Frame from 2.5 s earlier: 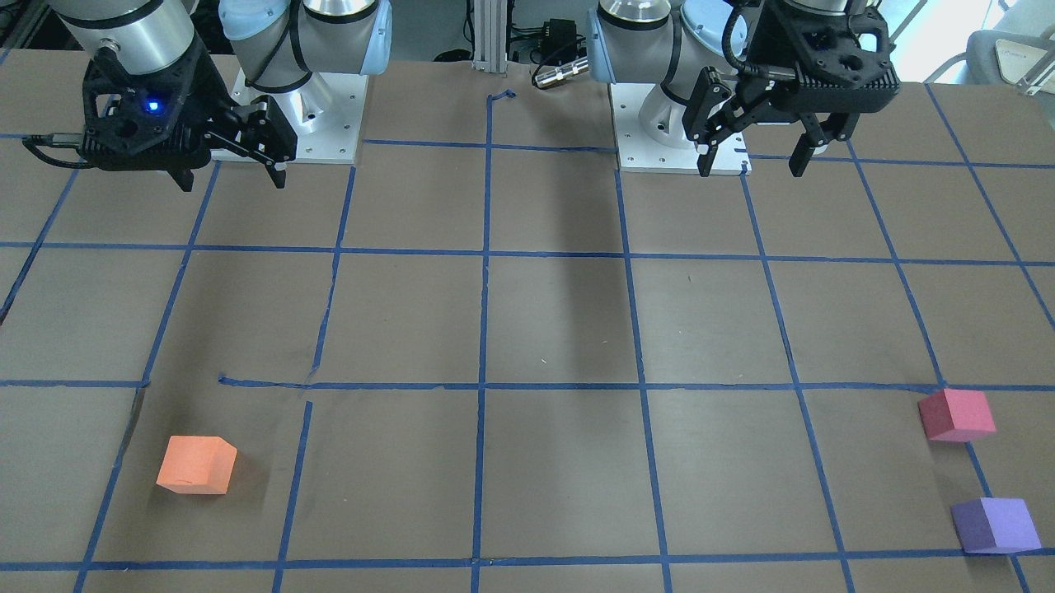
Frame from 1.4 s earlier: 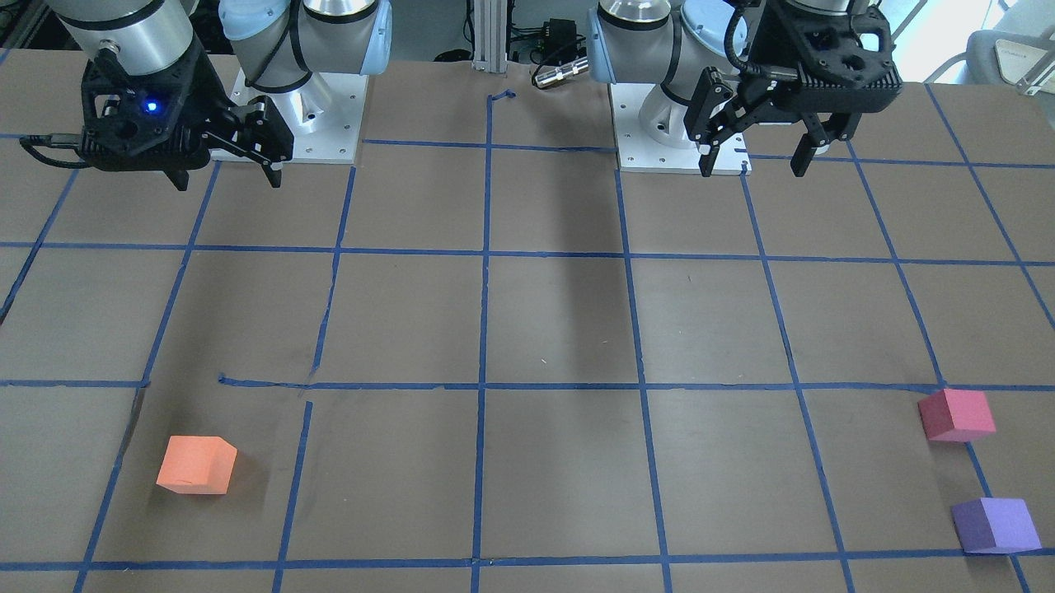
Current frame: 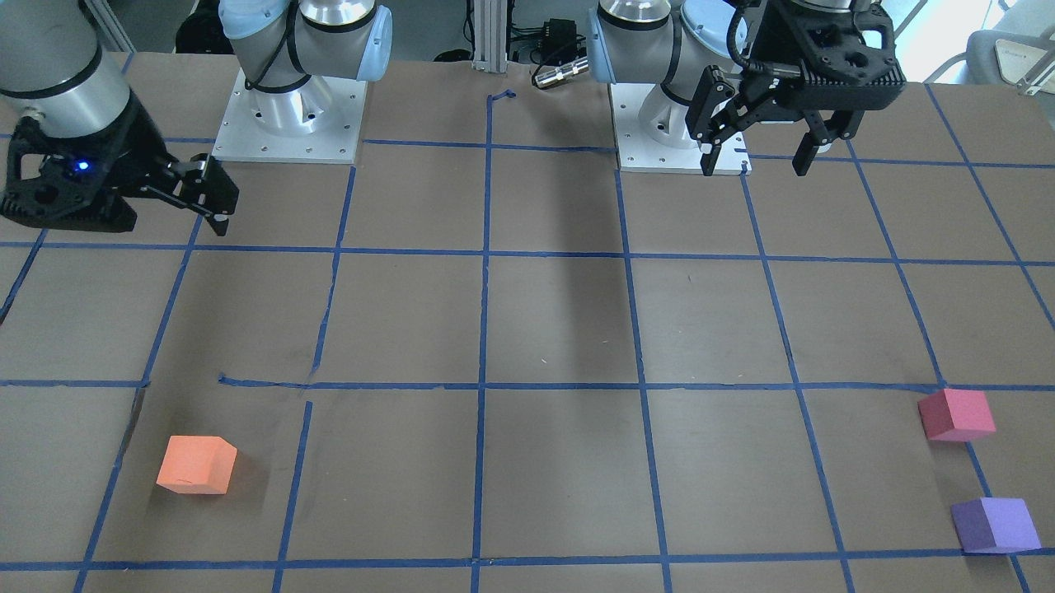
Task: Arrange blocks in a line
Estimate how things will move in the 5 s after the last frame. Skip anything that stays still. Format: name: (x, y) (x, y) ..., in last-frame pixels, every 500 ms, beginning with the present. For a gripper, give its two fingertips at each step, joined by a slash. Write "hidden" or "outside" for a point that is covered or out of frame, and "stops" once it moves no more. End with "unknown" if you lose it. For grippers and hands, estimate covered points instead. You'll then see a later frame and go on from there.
orange block: (196, 464) (196, 464) (196, 464) (196, 464) (196, 465) (193, 468) (215, 474) (324, 486) (432, 497) (468, 482) (503, 467)
robot's right gripper: (222, 230)/(137, 225) (173, 346)/(87, 345) (186, 442)/(104, 447) (207, 478)/(133, 483) (227, 481)/(158, 487) (227, 474)/(171, 478) (218, 484)/(173, 487) (322, 497)/(277, 496) (450, 501)/(408, 499) (526, 475)/(487, 472) (545, 461)/(505, 458)

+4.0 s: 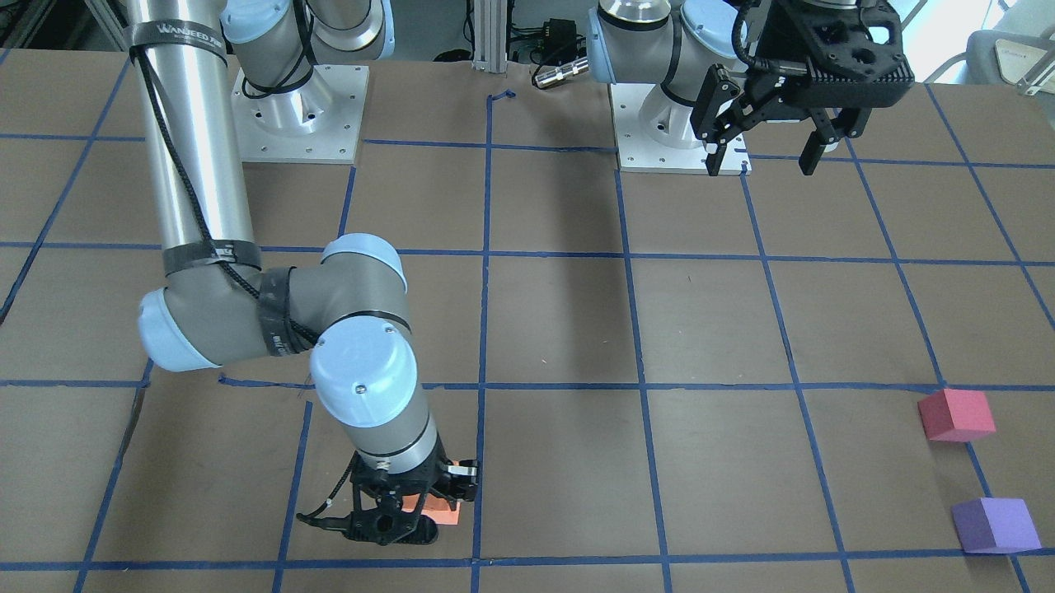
orange block: (432, 497) (467, 483) (503, 468) (529, 456) stops
robot's left gripper: (797, 173)/(712, 175) (797, 173)/(712, 175) (796, 173)/(712, 175) (796, 174)/(711, 175) (777, 187)/(694, 186) (740, 246)/(663, 243) (697, 360)/(628, 358) (645, 444)/(574, 441) (565, 491)/(493, 488) stops
robot's right gripper: (448, 501)/(406, 499) (526, 475)/(486, 472) (545, 461)/(505, 459) (554, 451)/(488, 445) (479, 424)/(406, 413) (347, 332)/(264, 332) (301, 246)/(214, 248) (312, 222)/(227, 222) (315, 204)/(233, 204) (314, 194)/(232, 193) (310, 187)/(228, 185)

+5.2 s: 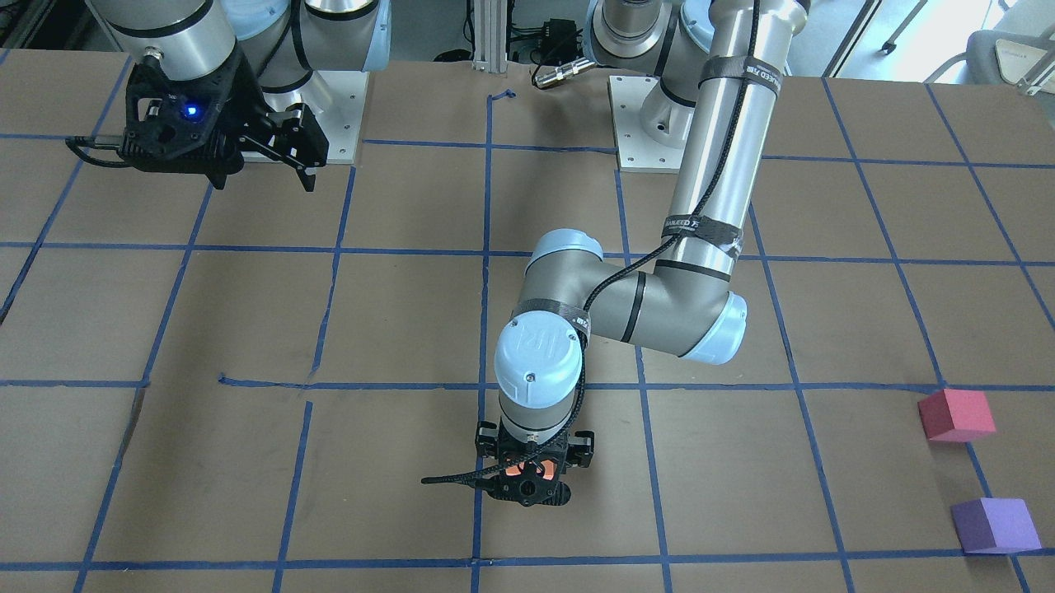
orange block: (529, 456) (568, 456) (614, 456) (746, 453) (878, 450) (973, 451) (988, 461) (1002, 469) (997, 468) (980, 464) (971, 461)
robot's left gripper: (555, 485)/(494, 482) (544, 479)/(504, 477) (629, 480)/(588, 485) (793, 472)/(754, 484) (914, 455)/(877, 462) (995, 460)/(958, 458) (1020, 479)/(982, 475) (1012, 476)/(976, 473) (1004, 475)/(969, 472) (975, 470)/(942, 467) (976, 471)/(942, 468)

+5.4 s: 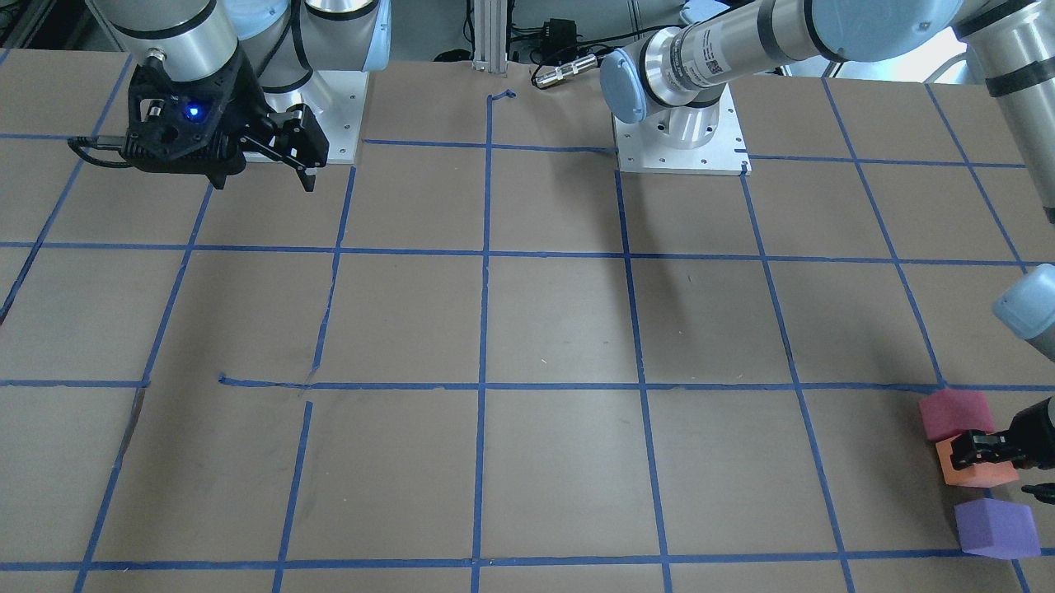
robot's left gripper: (982, 469)/(947, 467) (984, 470)/(949, 469) (978, 476)/(945, 475) (981, 478)/(947, 477) (981, 479)/(948, 479) (1000, 479)/(942, 478) (1028, 469)/(964, 466) outside/(1005, 378) outside/(992, 229) (1036, 201)/(945, 199) (911, 210)/(825, 216)

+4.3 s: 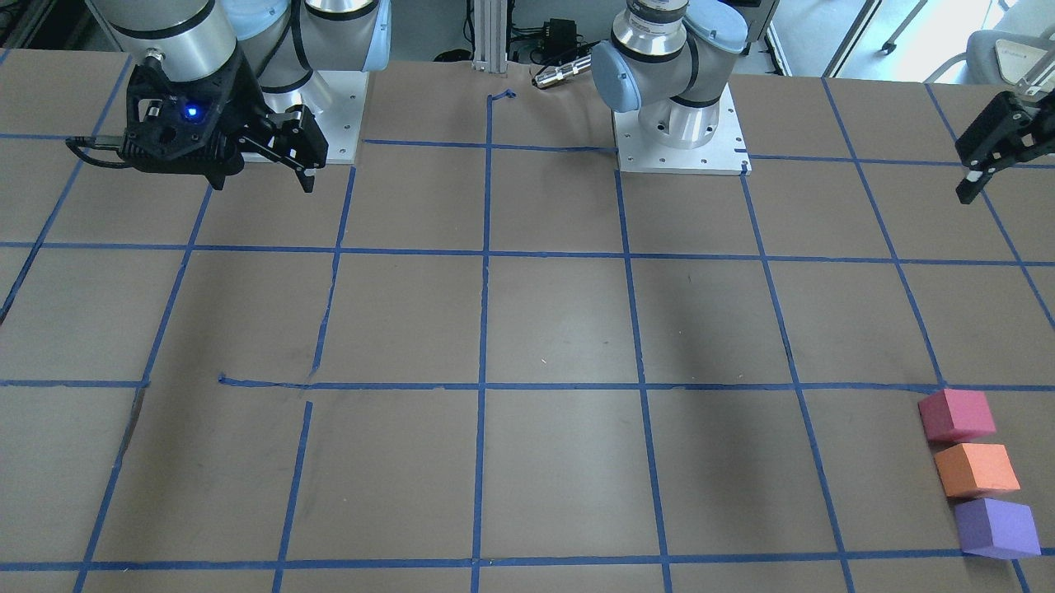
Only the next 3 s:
robot's left gripper: outside/(963, 200) (990, 205)/(902, 208) (813, 211)/(730, 219) (726, 214)/(646, 221) (717, 212)/(636, 217) stops

